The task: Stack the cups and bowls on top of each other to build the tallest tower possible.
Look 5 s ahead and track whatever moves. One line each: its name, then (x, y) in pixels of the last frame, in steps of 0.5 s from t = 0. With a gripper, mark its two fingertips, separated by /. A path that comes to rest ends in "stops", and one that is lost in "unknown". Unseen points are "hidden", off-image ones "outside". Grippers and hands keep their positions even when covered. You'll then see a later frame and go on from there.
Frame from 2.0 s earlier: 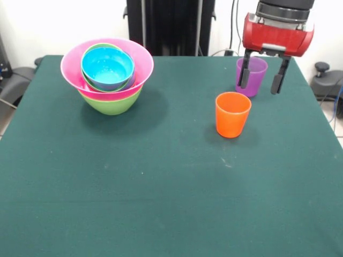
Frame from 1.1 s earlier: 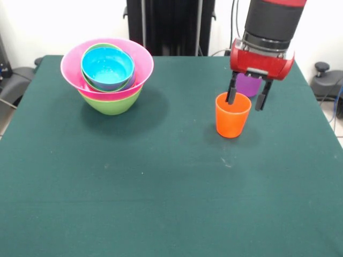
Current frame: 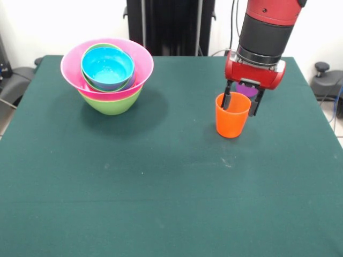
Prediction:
gripper: (250, 114)/(230, 109) (249, 115)/(229, 110) (243, 115)/(223, 110) (239, 86)/(215, 80) (221, 34)/(195, 28) (234, 17)/(206, 13) (246, 24)/(219, 21) (248, 50)/(222, 46) (251, 77)/(227, 73) (249, 93)/(228, 89) (250, 107)/(229, 103)

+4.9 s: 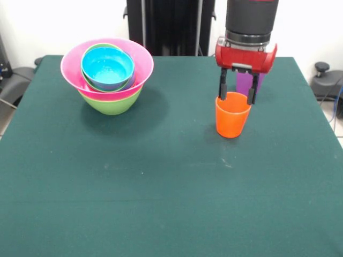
gripper: (249, 104)/(228, 100) (249, 114)/(229, 111) (249, 116)/(229, 112) (253, 117)/(233, 114) (256, 122)/(236, 119) (261, 119)/(241, 116) (267, 113)/(247, 111) (266, 109)/(246, 107) (259, 97)/(240, 94) (254, 91)/(235, 87) (251, 94)/(233, 91)

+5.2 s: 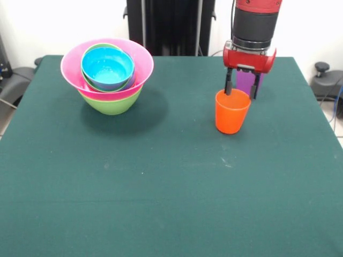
orange cup: (232, 110) (232, 110) (229, 108) (223, 104) (222, 88) (208, 46) (180, 5) (143, 0) (127, 5) (122, 14) (120, 24)
gripper: (252, 98)/(234, 94) (255, 101)/(236, 98) (251, 104)/(238, 102) (239, 102)/(239, 102) (241, 92)/(241, 92) (227, 37)/(227, 37) outside outside outside (134, 6)/(134, 6) (134, 19)/(134, 19)

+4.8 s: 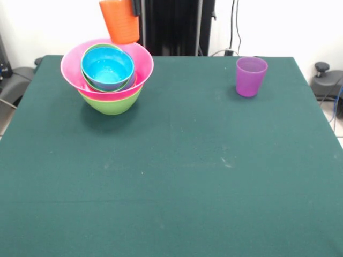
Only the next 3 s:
orange cup: (121, 20) (125, 29) (136, 38) (143, 46) stops
gripper: (134, 14)/(134, 14) (133, 22)/(133, 22) (139, 28)/(123, 27) (142, 30)/(126, 29) (139, 27)/(122, 27) (142, 13)/(121, 13) unknown

